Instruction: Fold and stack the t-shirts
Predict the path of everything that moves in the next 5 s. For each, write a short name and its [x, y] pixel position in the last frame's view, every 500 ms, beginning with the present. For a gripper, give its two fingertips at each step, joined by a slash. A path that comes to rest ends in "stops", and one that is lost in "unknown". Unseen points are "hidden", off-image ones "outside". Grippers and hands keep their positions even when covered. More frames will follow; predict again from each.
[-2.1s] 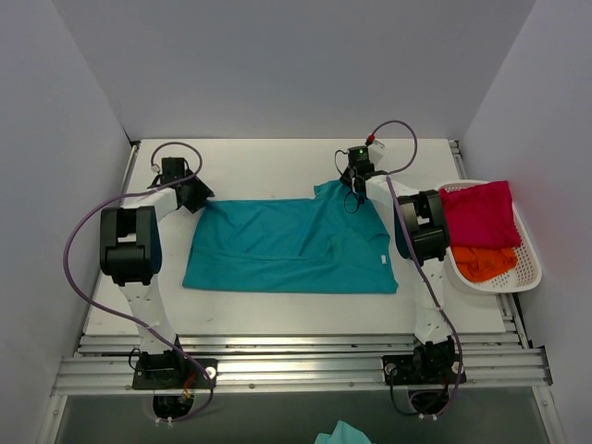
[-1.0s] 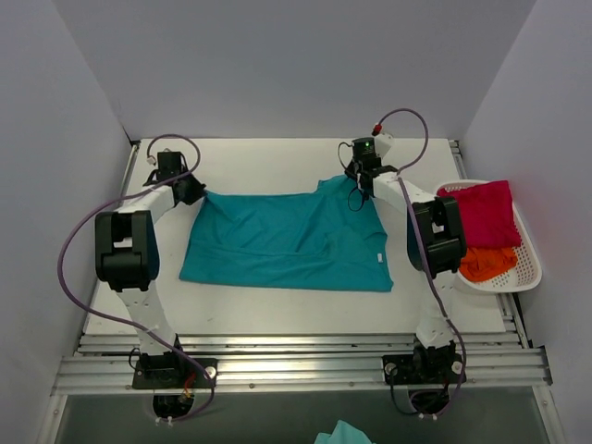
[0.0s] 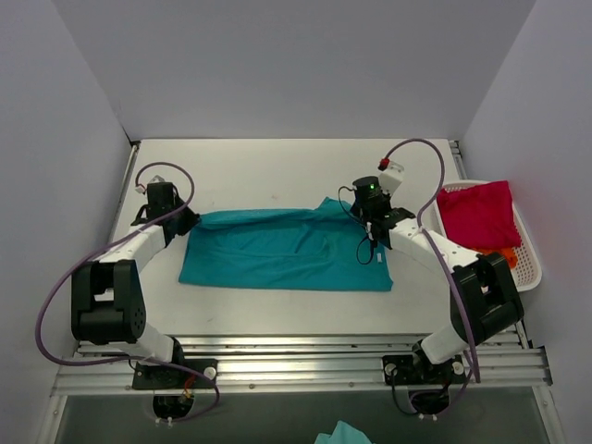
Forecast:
robot's left gripper: [199, 219]/[199, 219] [199, 240]/[199, 239] [175, 257]/[195, 235] [169, 242]/[189, 217] [171, 241]/[191, 218] [171, 241]/[190, 218] [172, 241]/[192, 219] stops
robot's right gripper: [360, 203]/[360, 203] [362, 236]/[362, 236] [353, 240]/[379, 255] [326, 213]/[351, 226] [308, 229]/[329, 236] [320, 233]/[320, 233] [322, 243]/[322, 243] [299, 279]/[329, 285] [337, 236]/[337, 236] [343, 253]/[343, 253] [337, 272]/[337, 272]

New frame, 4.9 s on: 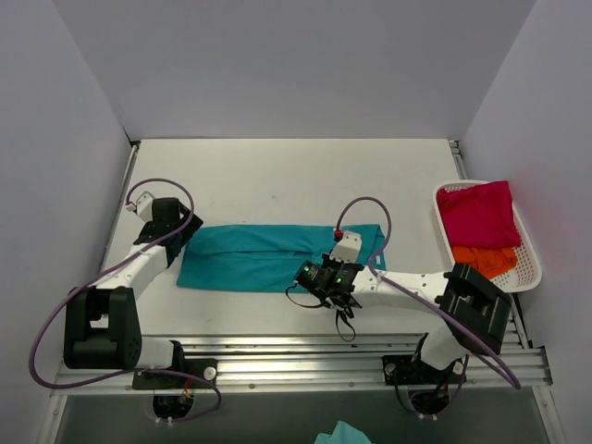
teal t-shirt: [284, 259] [284, 260] [277, 253] [256, 242] [250, 214] [256, 210] [260, 206] [260, 206] [260, 206] [254, 205] [269, 204]
robot's left gripper: [175, 242]/[195, 221] [176, 241]/[195, 220] [177, 239]/[196, 218] [176, 241]/[195, 220] [176, 241]/[194, 220] [174, 241]/[193, 220] [171, 242]/[190, 220] [148, 234]/[164, 208] [145, 245]/[159, 218] stops
robot's right gripper: [333, 272]/[333, 272] [347, 249]/[361, 256] [340, 250]/[344, 251] [319, 221]/[319, 221] [300, 168]/[304, 170] [296, 142]/[320, 150] [243, 200]/[270, 206] [206, 254]/[233, 258] [196, 257]/[221, 261] [207, 258]/[207, 258] [245, 261]/[245, 261]

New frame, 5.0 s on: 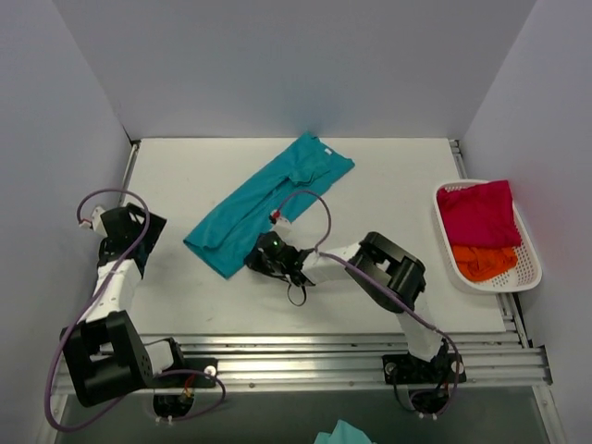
teal t-shirt: [269, 204] [309, 214] [315, 217] [315, 217] [315, 217] [315, 218] [317, 219] [316, 226] [314, 214] [313, 206] [313, 204]
robot's left gripper: [148, 246]/[162, 220] [180, 243]/[198, 221] [227, 254]/[250, 239] [255, 283]/[280, 273] [283, 271]/[303, 264] [278, 285]/[297, 279] [295, 288]/[295, 288] [289, 298]/[289, 298] [282, 264]/[283, 263] [284, 234]/[285, 233] [285, 222]/[289, 219]
robot's right gripper: [245, 261]/[245, 261] [329, 269]/[329, 269] [367, 260]/[381, 275] [342, 282]/[355, 290] [329, 276]/[336, 280] [340, 282]/[340, 282] [342, 285]/[342, 285] [348, 279]/[348, 279] [344, 258]/[344, 258] [343, 234]/[343, 234] [336, 216]/[346, 221]

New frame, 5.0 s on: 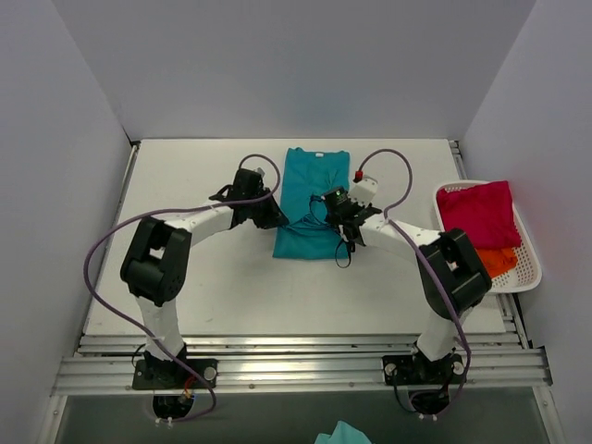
teal t-shirt: [313, 204] [313, 204] [313, 204] [313, 204] [313, 204] [314, 201] [313, 205] [307, 226] [300, 216] [299, 214] [300, 203]
robot's left gripper: [285, 222]/[289, 219] [258, 201]/[277, 186] [247, 245]/[270, 232] [264, 256]/[287, 243] [277, 245]/[295, 233] [284, 243]/[290, 240] [287, 248]/[287, 248] [280, 266]/[280, 266] [269, 224]/[269, 224] [269, 206]/[269, 206] [265, 152]/[275, 135]
robot's right gripper: [336, 216]/[346, 221] [335, 191]/[361, 205] [330, 244]/[358, 256] [328, 255]/[353, 266] [333, 253]/[340, 257] [338, 249]/[338, 249] [334, 253]/[334, 253] [331, 266]/[331, 266] [329, 232]/[329, 232] [328, 213]/[328, 213] [331, 152]/[353, 169]

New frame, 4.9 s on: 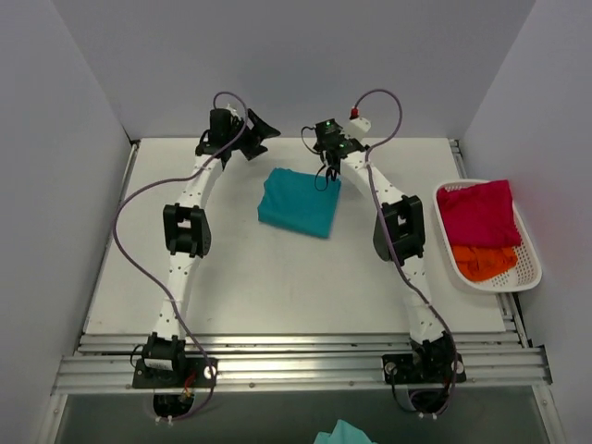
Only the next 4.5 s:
teal t-shirt: [300, 203] [300, 203] [300, 203] [302, 203] [302, 203] [302, 203] [303, 203] [292, 199] [214, 175] [180, 167]
robot's left gripper: [267, 146]/[279, 130] [224, 147]/[239, 131] [238, 206]/[261, 196] [258, 198]/[280, 190] [245, 204]/[266, 191] [259, 202]/[274, 189] [271, 202]/[286, 191] [273, 200]/[273, 200] [186, 166]/[186, 166] [140, 192]/[159, 175]
robot's right gripper: [324, 148]/[347, 164] [337, 153]/[362, 171] [363, 164]/[390, 184] [388, 153]/[415, 177] [387, 154]/[413, 178] [381, 158]/[408, 180] [379, 157]/[406, 179] [381, 157]/[407, 179] [371, 147]/[395, 169] [358, 151]/[382, 171]

